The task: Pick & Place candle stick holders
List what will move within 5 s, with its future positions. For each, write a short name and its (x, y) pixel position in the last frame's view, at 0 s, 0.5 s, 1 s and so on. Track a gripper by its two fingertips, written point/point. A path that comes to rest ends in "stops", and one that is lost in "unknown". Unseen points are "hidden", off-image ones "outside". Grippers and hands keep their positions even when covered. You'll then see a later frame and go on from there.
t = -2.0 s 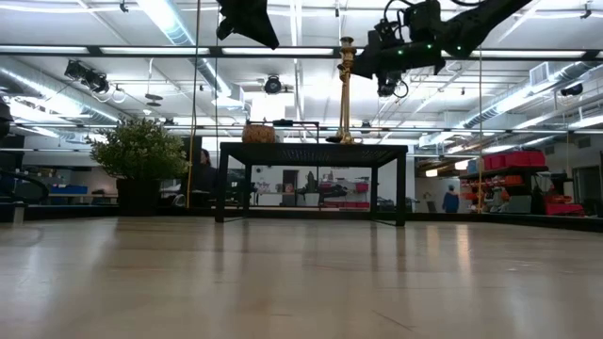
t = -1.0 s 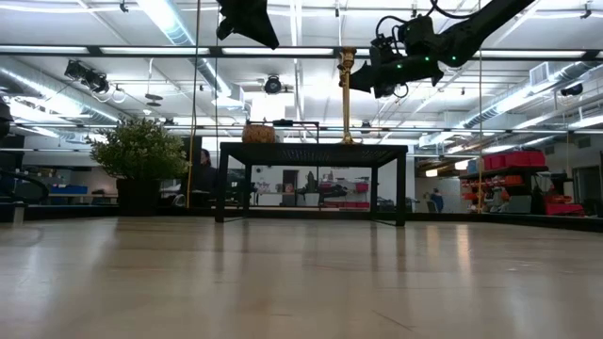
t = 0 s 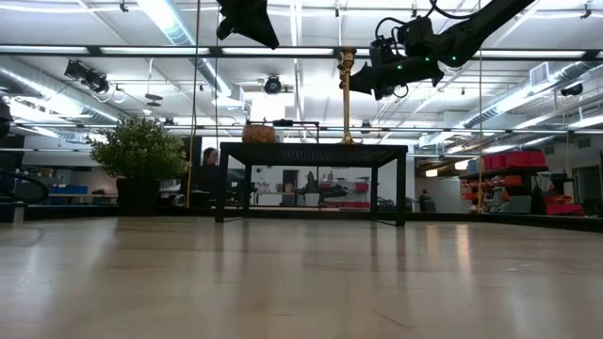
robot's right gripper: (340, 83)/(340, 83) (339, 84)/(339, 84) (339, 89)/(339, 91) (338, 85)/(340, 90) (348, 75)/(351, 82) (362, 62)/(363, 69) (371, 43)/(371, 49) (372, 47)/(372, 52) (366, 42)/(366, 44) (375, 2)/(375, 2) outside

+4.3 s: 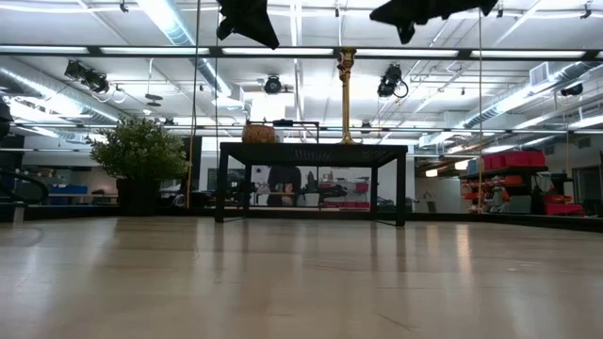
robot's right gripper: (371, 17)/(371, 17) outside outside outside outside stops

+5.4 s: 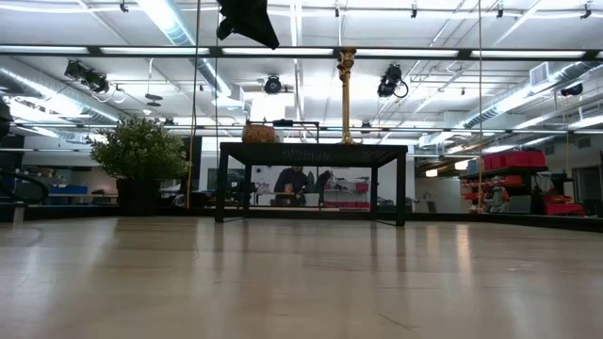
robot's right gripper: outside outside outside outside (438, 28)/(437, 29) (471, 81)/(469, 81) (486, 90)/(484, 90) (492, 77)/(491, 78) (494, 71)/(492, 72) stops

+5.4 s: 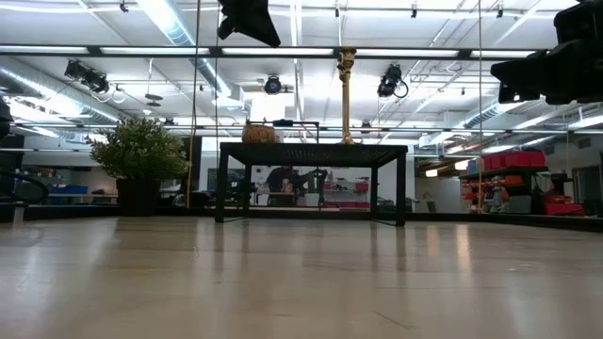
robot's left gripper: (276, 47)/(278, 46) (283, 36)/(284, 34) outside outside outside outside outside (153, 25)/(151, 22) (157, 68)/(155, 66) (150, 77)/(147, 75) (150, 78)/(147, 77)

